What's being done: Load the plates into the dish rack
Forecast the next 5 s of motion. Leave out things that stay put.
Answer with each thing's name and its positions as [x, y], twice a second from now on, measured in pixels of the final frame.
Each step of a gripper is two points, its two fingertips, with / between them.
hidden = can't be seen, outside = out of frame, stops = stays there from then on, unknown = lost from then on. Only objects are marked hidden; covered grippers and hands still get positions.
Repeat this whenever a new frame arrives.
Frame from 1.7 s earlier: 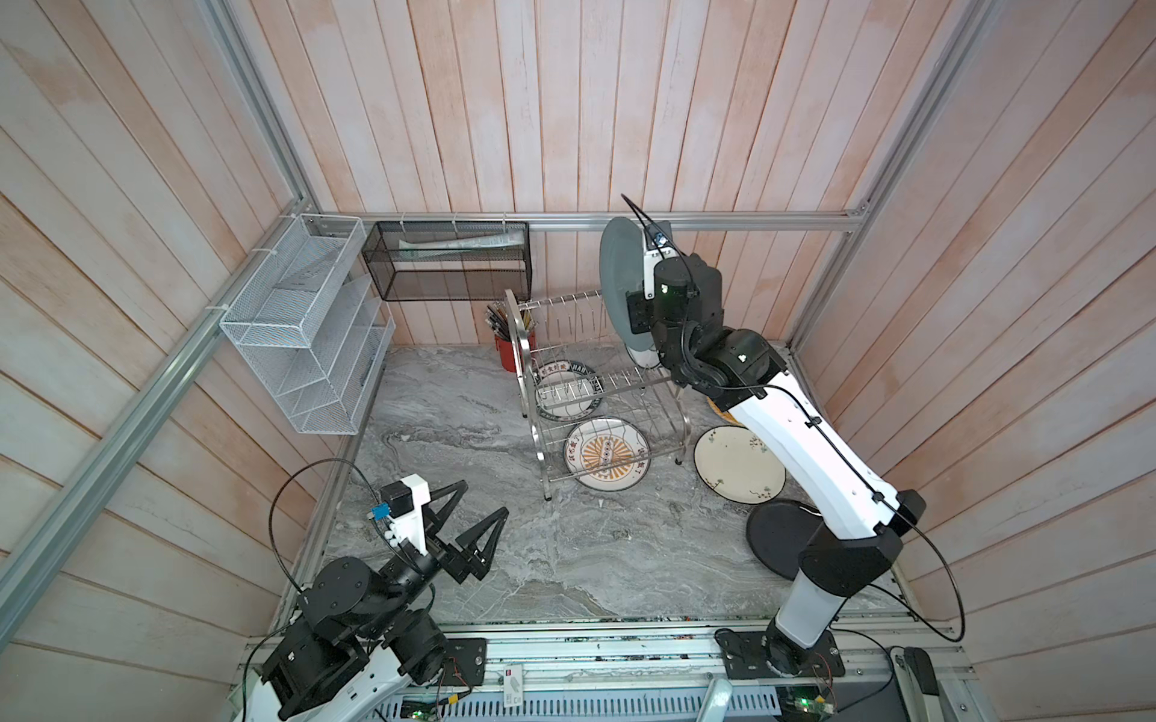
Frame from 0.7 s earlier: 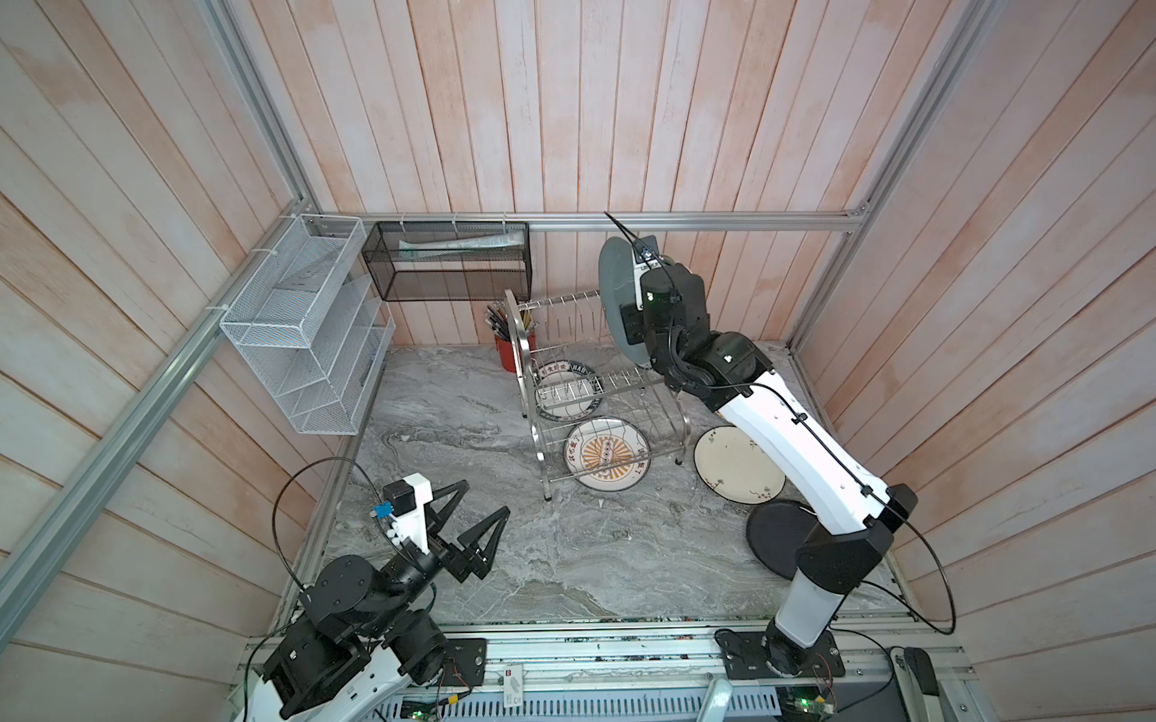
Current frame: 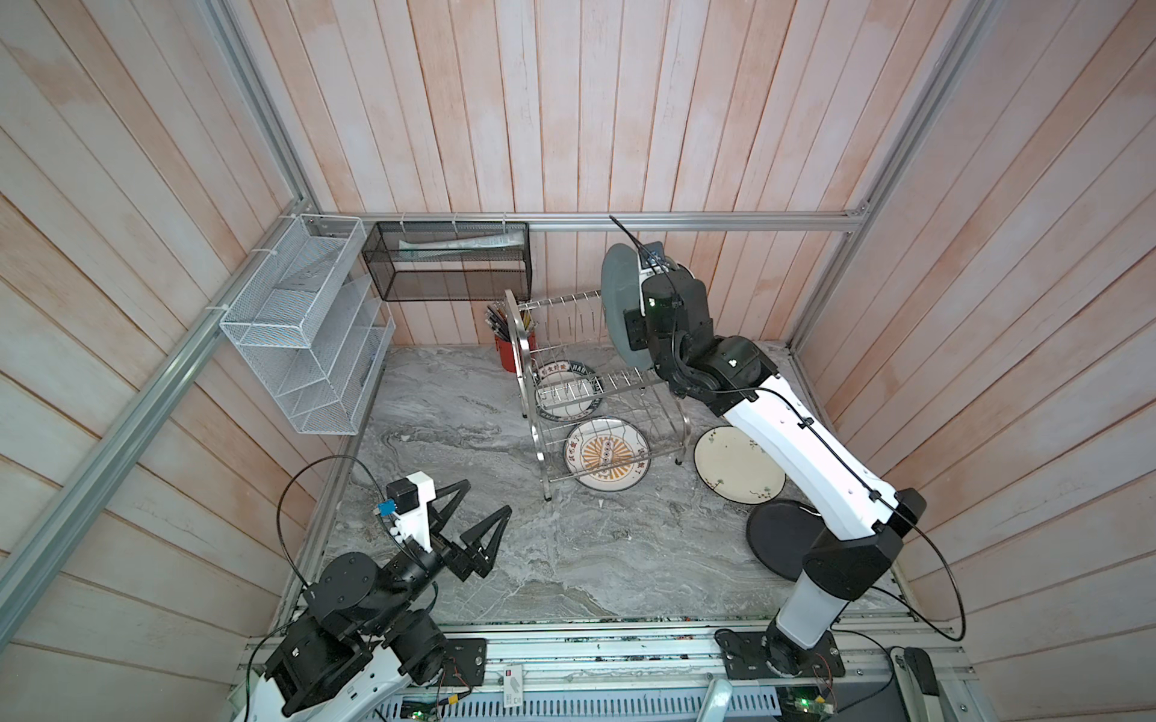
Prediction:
robot's left gripper: [470, 483]/[510, 509] [471, 483]/[511, 508] [472, 483]/[511, 509] [472, 484]/[512, 510] [472, 484]/[512, 510] [474, 483]/[513, 508] [503, 491]/[538, 506] [563, 547]/[592, 546] [586, 541]/[598, 528] [596, 514]/[602, 500] [602, 499]/[603, 487]
robot's right gripper: [648, 298]/[650, 297] [650, 302]/[653, 301] [646, 301]/[659, 299] [644, 296]/[666, 292] [642, 288]/[673, 282] [635, 285]/[674, 278] [682, 364]/[732, 355] [692, 437]/[734, 438] [678, 445]/[714, 445] [675, 457]/[708, 456] [675, 464]/[705, 461]

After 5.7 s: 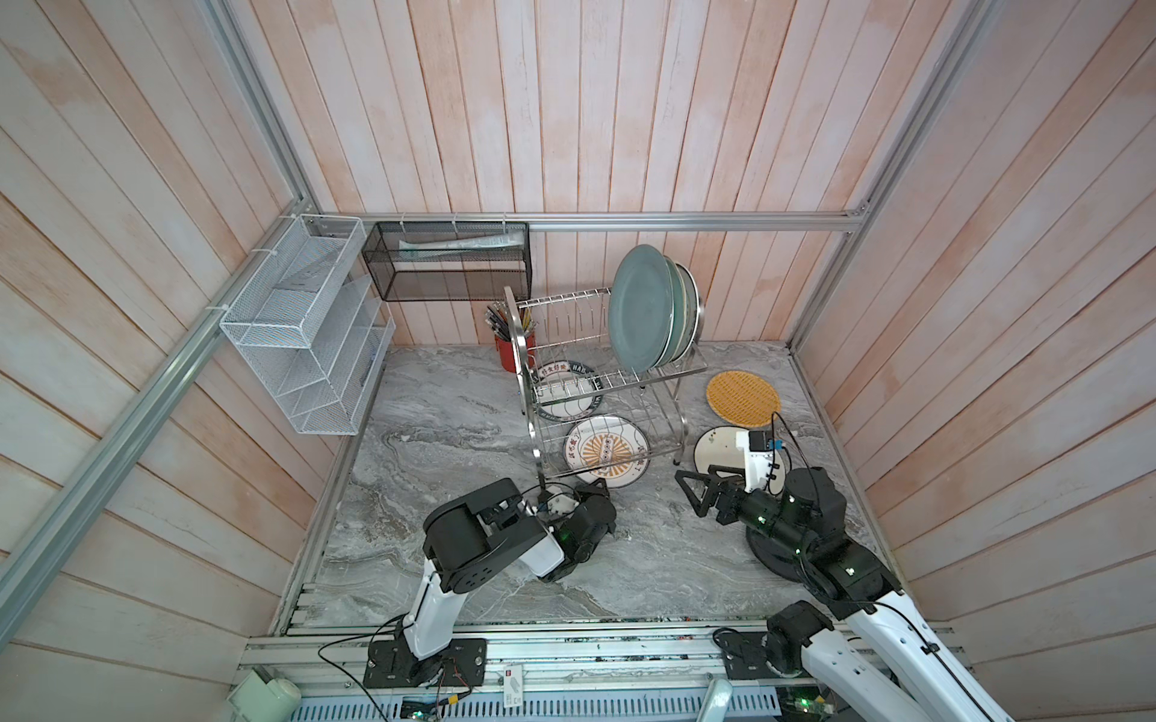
white plate with orange sunburst: [607, 451] [607, 458] [607, 466] [614, 495] [623, 514] [634, 492] [630, 473] [626, 466] [637, 457] [652, 448] [652, 440]
robot's left gripper: [602, 485]/[602, 479] [603, 483]/[603, 481] [601, 505]/[601, 503] [600, 533]/[600, 531] [594, 543]/[595, 542] [602, 528]/[603, 527] [591, 492]/[592, 491] [586, 489]/[587, 488] [572, 496]/[583, 488] [507, 482]/[533, 475] [481, 472]/[524, 476]
robot's right gripper: [677, 473]/[706, 468] [679, 475]/[708, 470] [679, 473]/[710, 471] [677, 469]/[707, 470] [685, 448]/[714, 453] [682, 444]/[709, 448] [664, 466]/[680, 465] [663, 468]/[669, 468] [671, 474]/[672, 474] [697, 460]/[698, 460] [701, 451]/[701, 452]

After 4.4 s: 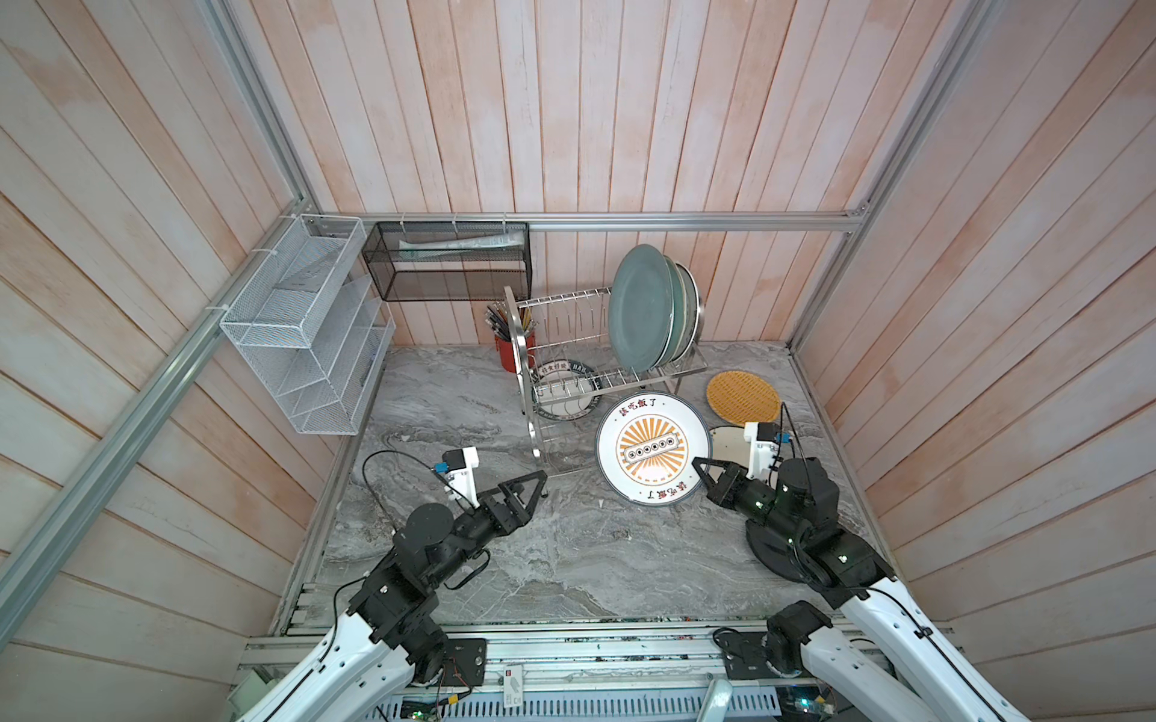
white plate with orange sunburst: [652, 449] [652, 442] [646, 424] [633, 357] [620, 282] [610, 278] [617, 293] [618, 303] [616, 309] stops
robot's left gripper: [521, 483]/[545, 475] [479, 471]/[521, 474] [474, 474]/[520, 484] [464, 476]/[509, 487] [467, 476]/[512, 489] stops
robot's right gripper: [694, 459]/[695, 460] [701, 453]/[702, 453] [696, 435]/[697, 435] [685, 366]/[686, 366] [655, 275]/[657, 275] [638, 285]/[639, 285] [640, 291]/[641, 291] [648, 297]/[649, 297] [638, 306]/[639, 306] stops

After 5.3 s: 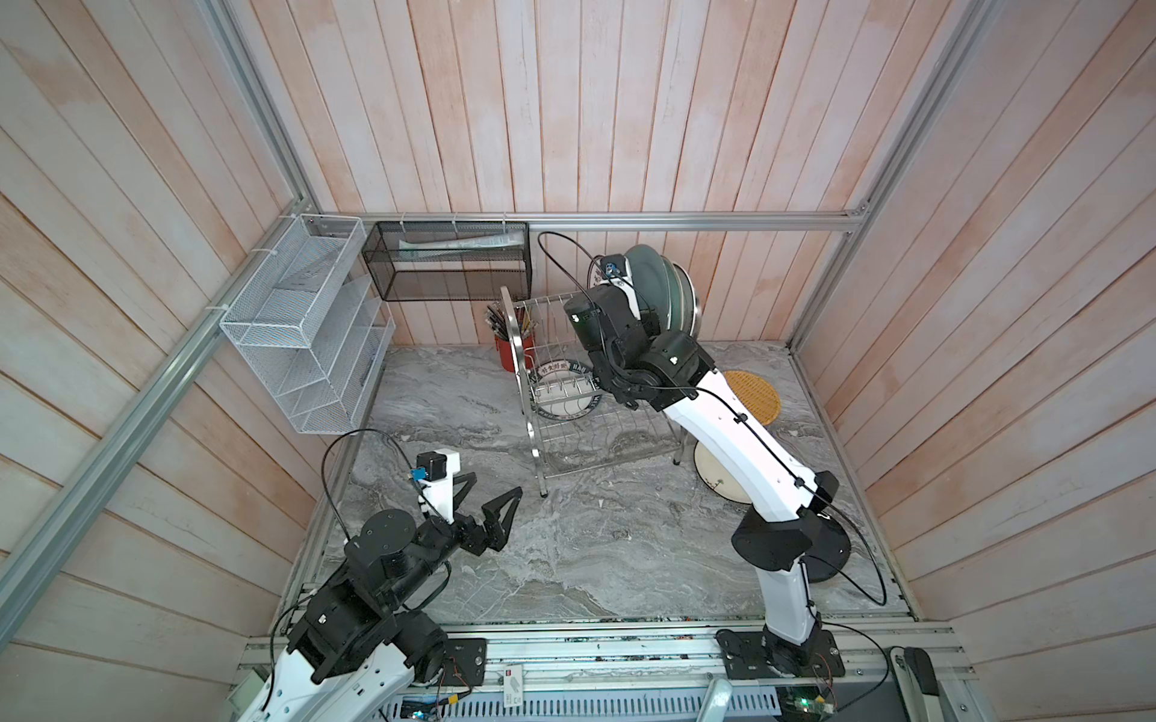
large grey-green plate: [641, 309] [641, 309] [641, 309] [641, 309] [641, 309] [641, 309] [641, 309] [641, 309] [640, 309] [637, 309] [615, 317]
chrome wire dish rack: [601, 383] [601, 383] [601, 383] [601, 383] [601, 383] [601, 383] [601, 383] [601, 383] [600, 382] [595, 381] [575, 387]
light green plate: [661, 312] [661, 312] [661, 312] [661, 312] [661, 312] [661, 312] [661, 312] [661, 312] [660, 312] [656, 313] [636, 320]
white plate with patterned rim: [672, 312] [672, 312] [672, 312] [672, 312] [672, 312] [672, 312] [672, 312] [672, 312] [671, 312] [667, 313] [647, 320]
robot's left gripper: [477, 476]/[521, 491] [478, 476]/[521, 491] [480, 476]/[523, 491] [481, 476]/[525, 491] [482, 476]/[525, 490] [485, 476]/[528, 484] [511, 483]/[549, 477] [519, 476]/[546, 468] [526, 461]/[544, 455] [530, 452]/[537, 449] [512, 463]/[520, 460]
robot's right gripper: [629, 313]/[630, 313] [627, 324]/[629, 324] [633, 322]/[636, 322] [615, 325]/[629, 323] [602, 317]/[637, 312] [694, 364]/[752, 358] [692, 437]/[735, 439] [675, 423]/[711, 426] [673, 416]/[694, 416] [669, 417]/[674, 417] [653, 424]/[657, 423]

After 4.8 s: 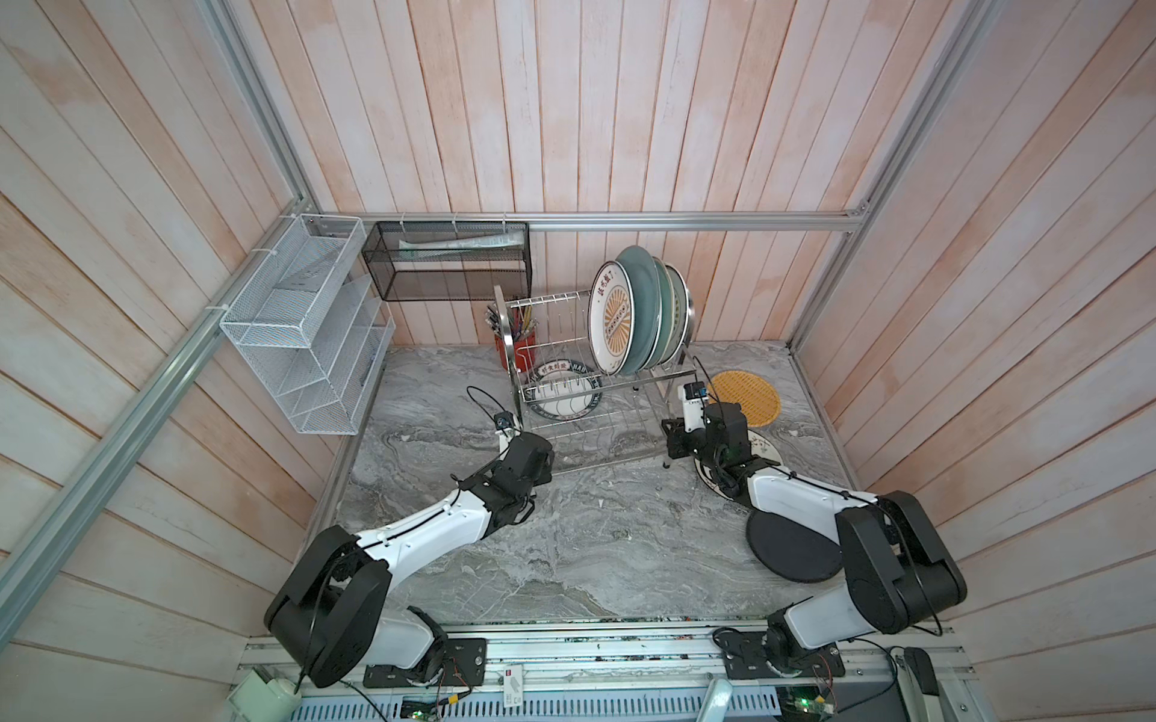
large grey-green plate: [632, 310] [590, 326] [570, 333] stops
white plate with orange sunburst: [610, 318] [568, 333] [549, 340] stops
chrome wire dish rack: [591, 381] [552, 395] [534, 402] stops
light green plate: [652, 314] [611, 330] [592, 337] stops
white plate with patterned rim: [663, 314] [624, 330] [606, 337] stops
robot's left gripper: [524, 455]/[532, 453] [486, 472]/[493, 469] [460, 479]/[467, 477] [449, 483]/[478, 468] [438, 470]/[480, 455] [487, 476]/[520, 496] stops
robot's right gripper: [664, 419]/[669, 418] [631, 437]/[635, 436] [607, 445]/[613, 445] [614, 446]/[644, 448] [688, 415]/[725, 422] [755, 403]/[785, 427] [788, 411]/[805, 437] [778, 403]/[786, 424] [775, 396]/[779, 413] [769, 398]/[772, 407] [767, 402]/[767, 403]

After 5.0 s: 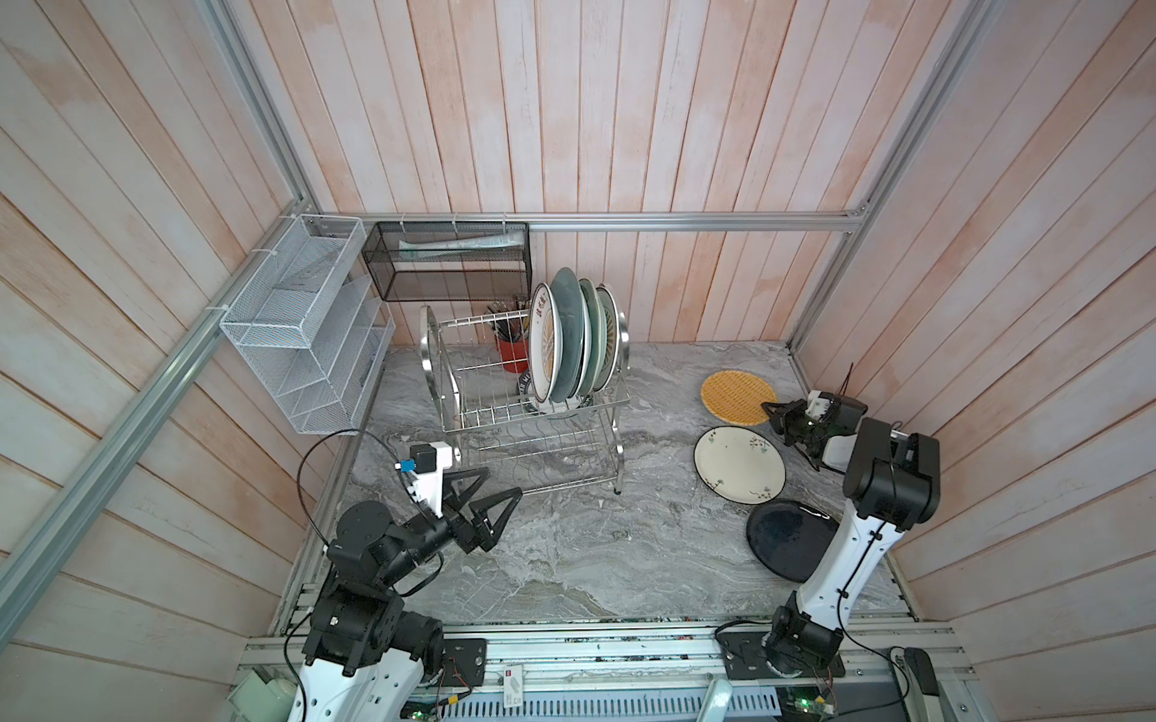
yellow woven plate: [739, 397] [733, 377] [706, 421] [701, 437] [698, 450] [701, 464] [703, 469] [703, 471] [700, 480] [683, 499] [668, 508]
robot's left gripper: [489, 471]/[520, 491] [483, 471]/[515, 490] [490, 468]/[519, 490] [542, 460]/[570, 488] [638, 490]/[678, 538] [681, 492]/[704, 536] [682, 485]/[692, 507] [686, 489]/[691, 501] [693, 505]/[693, 508] [676, 522]/[678, 525] [654, 542]/[656, 545]
robot's right gripper: [767, 402]/[767, 403] [764, 386]/[764, 387] [740, 424]/[741, 425] [735, 439]/[735, 440] [732, 446]/[733, 447] [732, 465]/[733, 467] [735, 470]/[736, 472] [735, 472]/[736, 473] [733, 474]/[736, 478] [720, 437]/[741, 461] [716, 428]/[742, 440]

